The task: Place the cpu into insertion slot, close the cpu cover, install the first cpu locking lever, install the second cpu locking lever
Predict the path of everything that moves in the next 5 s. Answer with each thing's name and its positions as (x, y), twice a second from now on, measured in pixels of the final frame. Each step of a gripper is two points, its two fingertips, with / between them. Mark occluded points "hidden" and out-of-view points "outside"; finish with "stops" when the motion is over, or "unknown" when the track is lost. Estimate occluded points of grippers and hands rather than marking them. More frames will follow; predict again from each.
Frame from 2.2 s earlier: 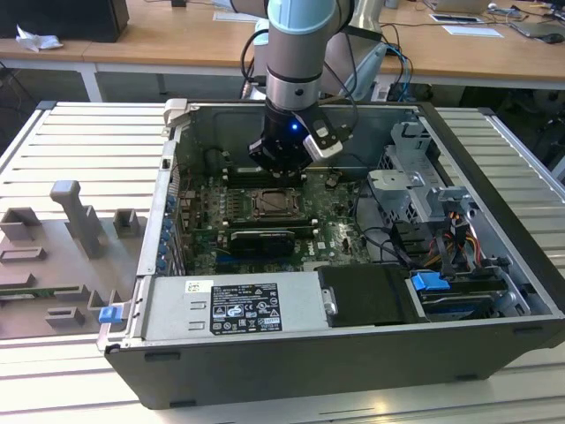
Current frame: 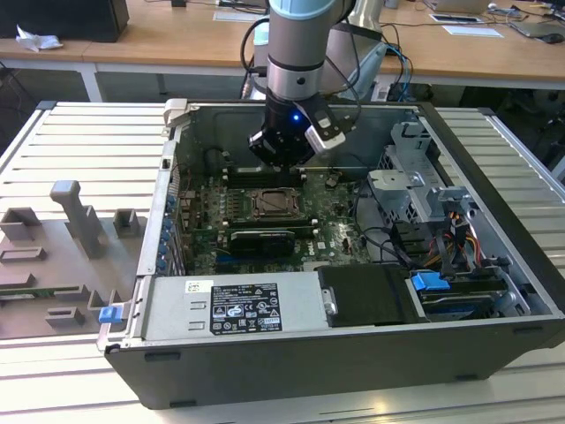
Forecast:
gripper: (284, 181)/(283, 181) (284, 182)/(283, 182) (284, 184)/(284, 184) (284, 185)/(284, 185) (285, 183)/(284, 183) (285, 184)/(285, 184) (286, 190)/(286, 190) (288, 198)/(287, 198) (288, 201)/(288, 201) (289, 205)/(288, 205) (289, 207)/(288, 207)

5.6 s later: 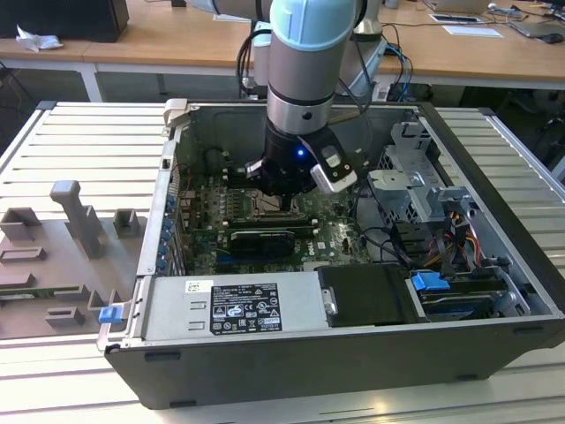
gripper: (286, 208)/(286, 208) (277, 208)/(277, 208) (273, 209)/(273, 209) (268, 210)/(268, 210) (261, 212)/(260, 212) (260, 212)/(260, 212) (258, 214)/(258, 215) (257, 215)/(256, 215) (257, 215)/(256, 215) (255, 217)/(255, 217) (253, 220)/(252, 220)

